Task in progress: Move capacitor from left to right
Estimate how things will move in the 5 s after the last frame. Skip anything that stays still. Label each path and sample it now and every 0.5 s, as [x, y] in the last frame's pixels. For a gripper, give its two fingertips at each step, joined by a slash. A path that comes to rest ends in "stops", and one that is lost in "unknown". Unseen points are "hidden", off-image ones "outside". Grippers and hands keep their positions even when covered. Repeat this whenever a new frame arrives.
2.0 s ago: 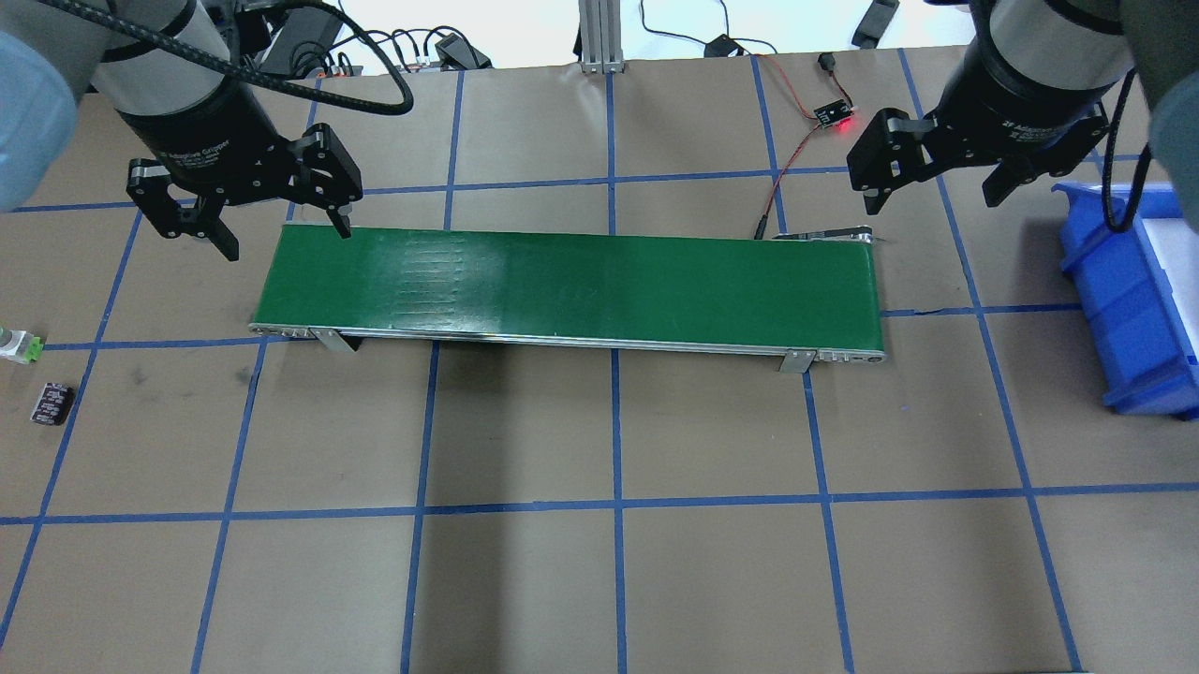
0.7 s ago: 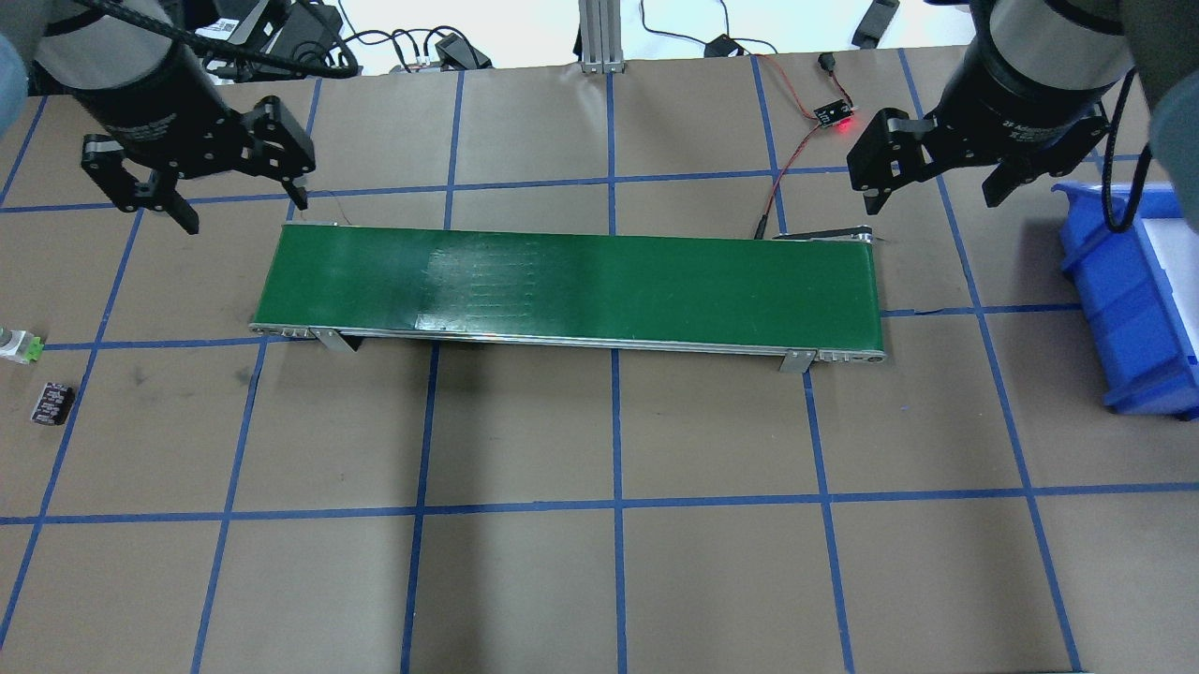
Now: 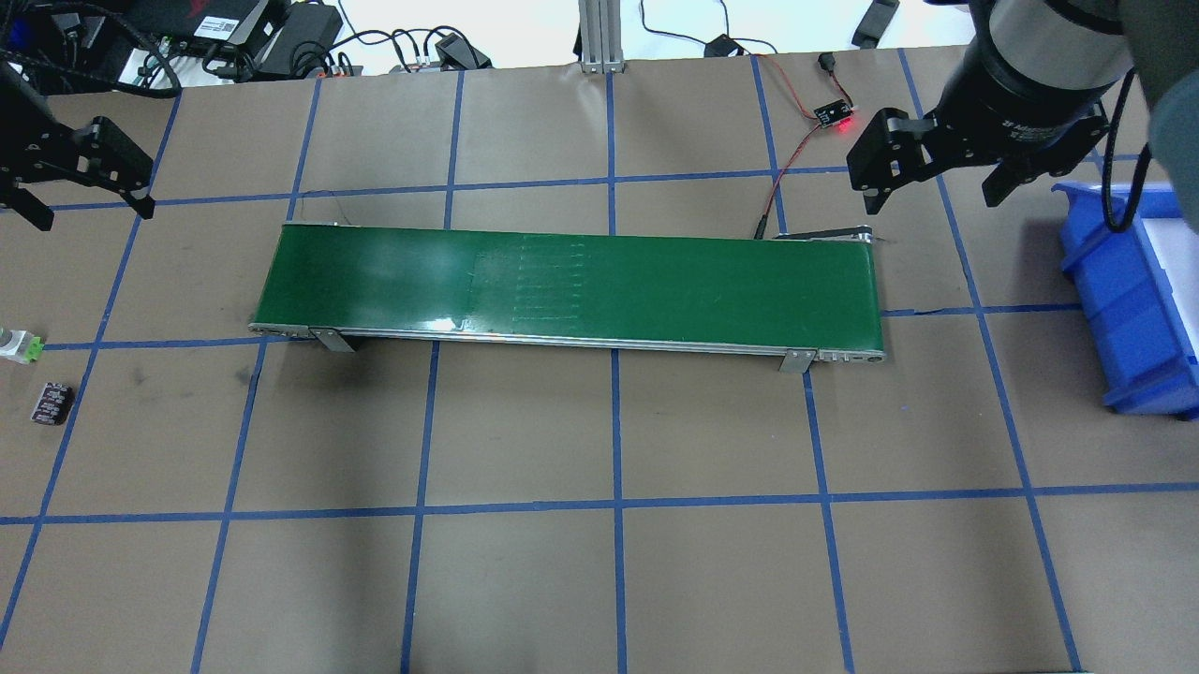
black cylindrical capacitor: [52, 403] [52, 403] [52, 403] [52, 403] [52, 403] [52, 403] [52, 403] [52, 403] [52, 403] [41, 397] [50, 372]
robot's left gripper: [57, 225]/[151, 213] [28, 227]/[117, 227] outside/[31, 259] [1, 308]/[61, 325] [17, 360]/[67, 375] [24, 383]/[73, 396] [8, 398]/[64, 403] [16, 404]/[67, 404] [31, 411]/[66, 410] [37, 412]/[57, 412] [14, 389]/[36, 389]

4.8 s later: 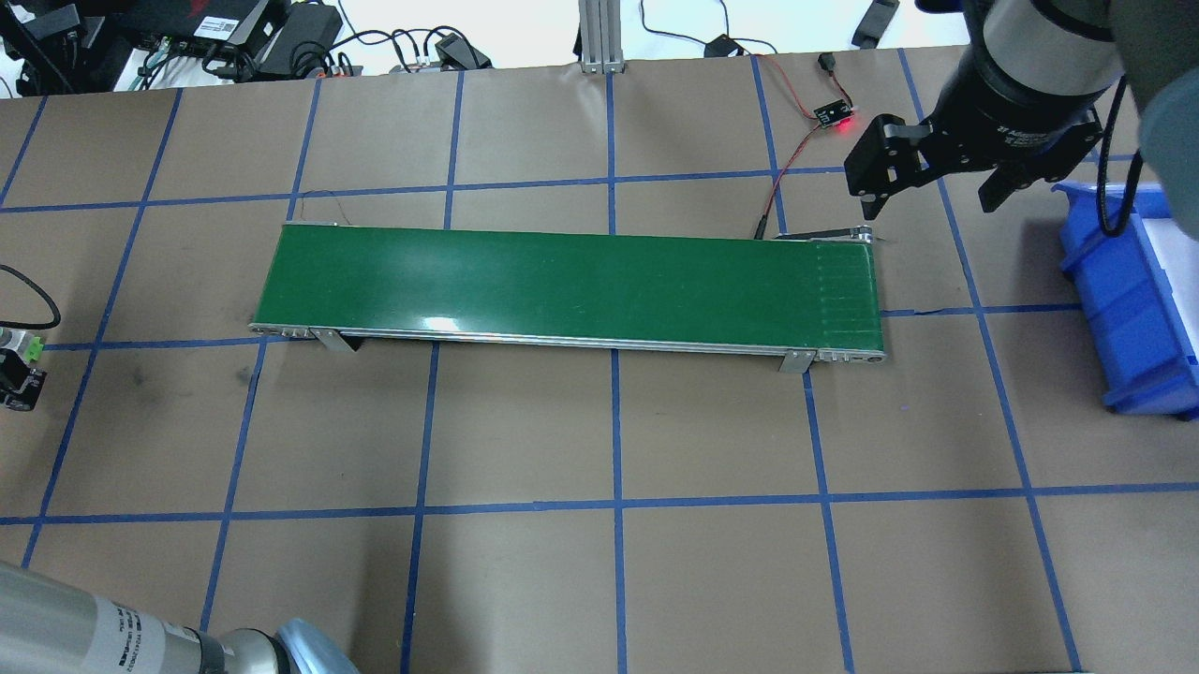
black cylindrical capacitor: [26, 389] [103, 331] [185, 280] [270, 263] [314, 260] [328, 264] [347, 269] [381, 272] [410, 273] [440, 274] [471, 276]
robot's left gripper: [16, 400]/[37, 400] [56, 337]/[78, 338] [173, 291]/[197, 289] [263, 269]/[288, 266] [306, 268]/[329, 267] [313, 274]/[336, 274] [311, 254]/[362, 251] [310, 250]/[380, 240] [264, 249]/[351, 236] [236, 235]/[331, 222] [207, 220]/[306, 211]
robot's right gripper: [869, 209]/[977, 203] [870, 209]/[978, 202] [873, 219]/[981, 212] [873, 216]/[981, 208] [871, 211]/[974, 201] [835, 198]/[923, 188] [795, 203]/[870, 197] [779, 252]/[843, 257] [782, 266]/[845, 271] stops

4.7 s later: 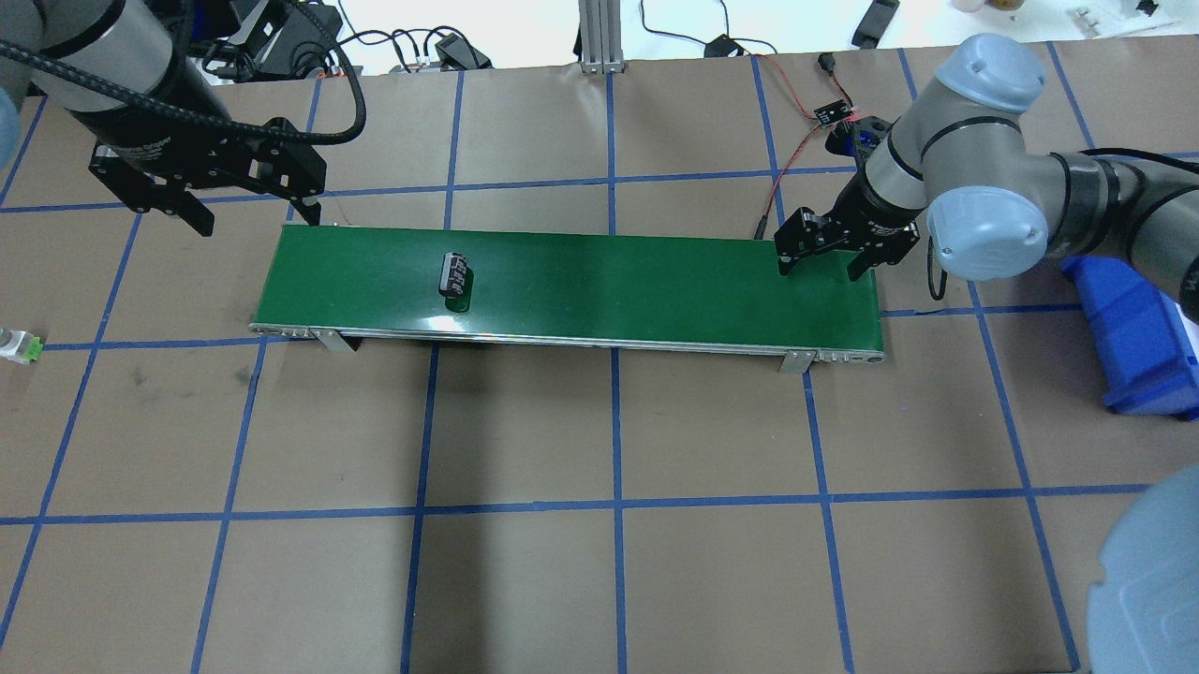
black cylindrical capacitor: [453, 275] [485, 276] [517, 276] [549, 277] [583, 279] [612, 280] [643, 281] [676, 283] [709, 283] [743, 285] [780, 286]

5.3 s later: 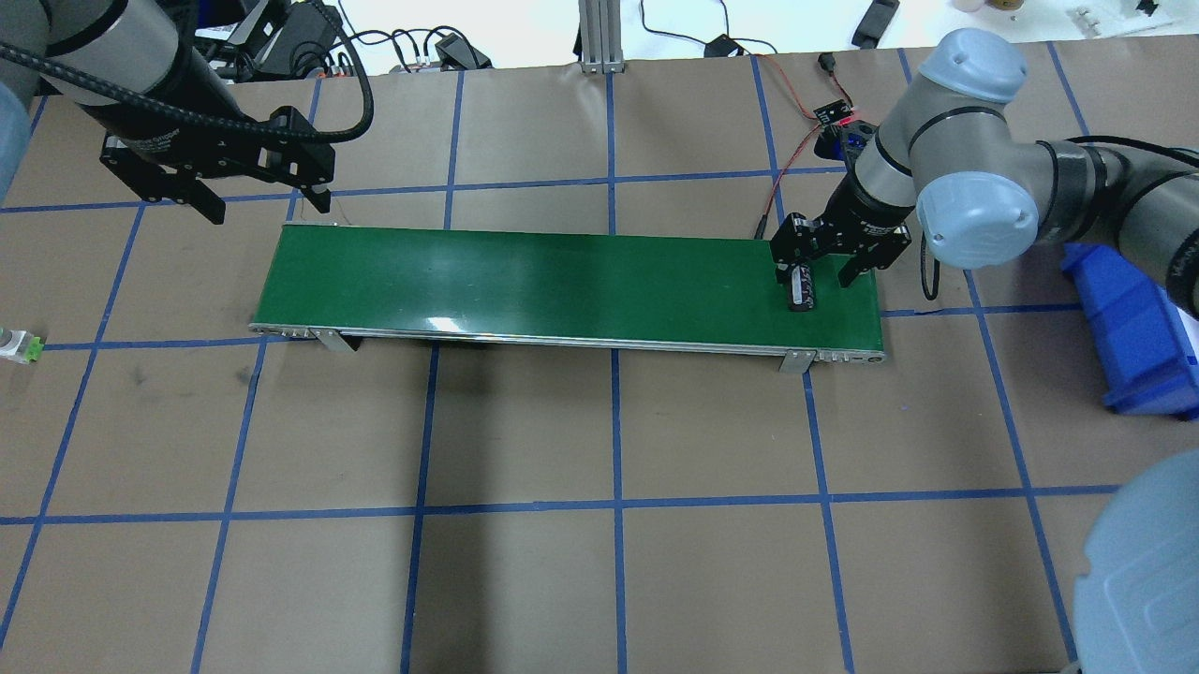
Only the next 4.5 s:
black cylindrical capacitor: [802, 286] [830, 288] [889, 237] [1067, 206] hidden [1192, 267] [1178, 273] stops
robot's right gripper: [781, 275]/[839, 279] [811, 284]/[836, 285] [857, 237]/[882, 235] [1046, 197]/[1071, 187] outside [1191, 275]/outside outside [1197, 242]/outside [990, 196]/[1079, 169] [788, 219]/[887, 200]

